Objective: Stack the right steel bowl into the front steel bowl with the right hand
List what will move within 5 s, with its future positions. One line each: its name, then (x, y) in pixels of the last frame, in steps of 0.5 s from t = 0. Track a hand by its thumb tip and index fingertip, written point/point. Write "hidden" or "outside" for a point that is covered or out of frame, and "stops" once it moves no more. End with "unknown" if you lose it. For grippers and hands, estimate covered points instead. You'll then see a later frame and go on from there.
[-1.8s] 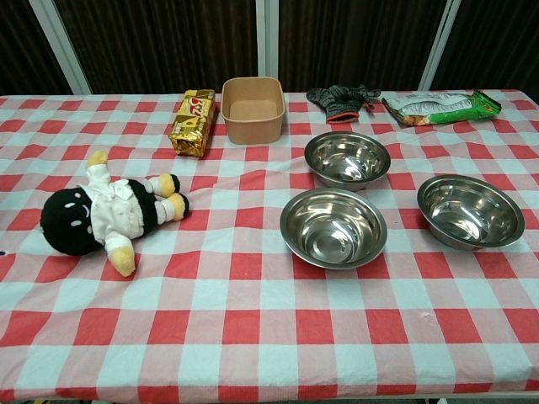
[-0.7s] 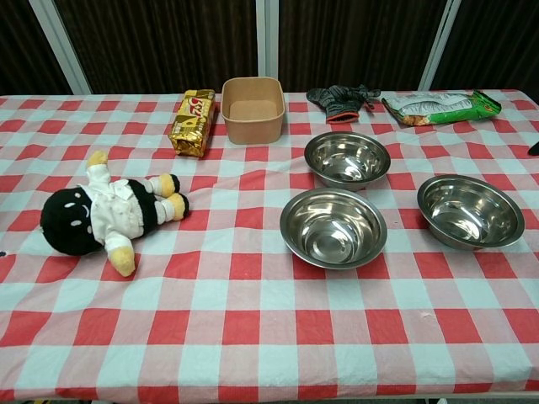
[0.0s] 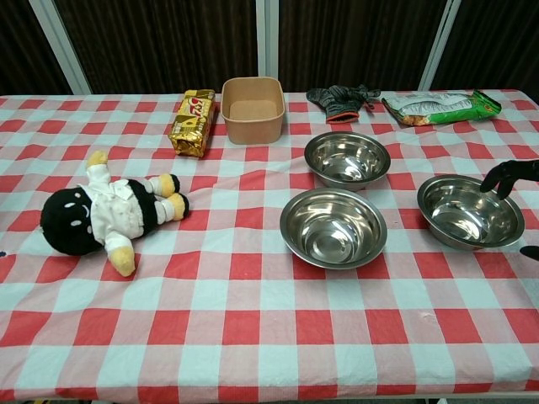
steel bowl: (471, 212) (471, 212) (471, 212) (471, 212) (460, 208) (462, 202) (474, 178) (398, 146) (340, 186) (337, 226) (335, 226)
five-fingered robot hand: (520, 250)/(481, 190) (490, 253)/(456, 206) (480, 264)/(448, 223) (464, 252)/(450, 231) (459, 244)/(451, 231) (463, 228)/(453, 212) (476, 208)/(466, 192) (409, 183)/(396, 167) (360, 223)/(344, 205) (382, 268)/(334, 221) (398, 225)/(356, 181)

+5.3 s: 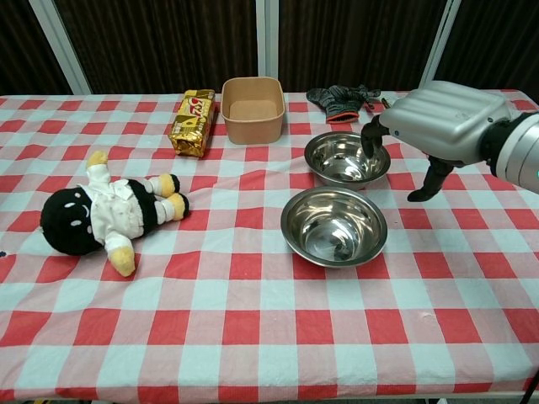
steel bowl: (347, 161) (347, 161) (347, 161) (347, 161) (351, 155) (354, 143) (355, 137) (365, 172) (343, 201) (334, 225) (334, 225)
five-fingered robot hand: (408, 199)/(369, 157) (387, 183)/(355, 152) (372, 192)/(345, 166) (369, 189)/(359, 176) (366, 187)/(365, 179) (366, 181)/(367, 173) (369, 184)/(371, 175) (382, 222)/(385, 213) (378, 240)/(363, 223) (421, 220)/(381, 179) (464, 167)/(426, 113)

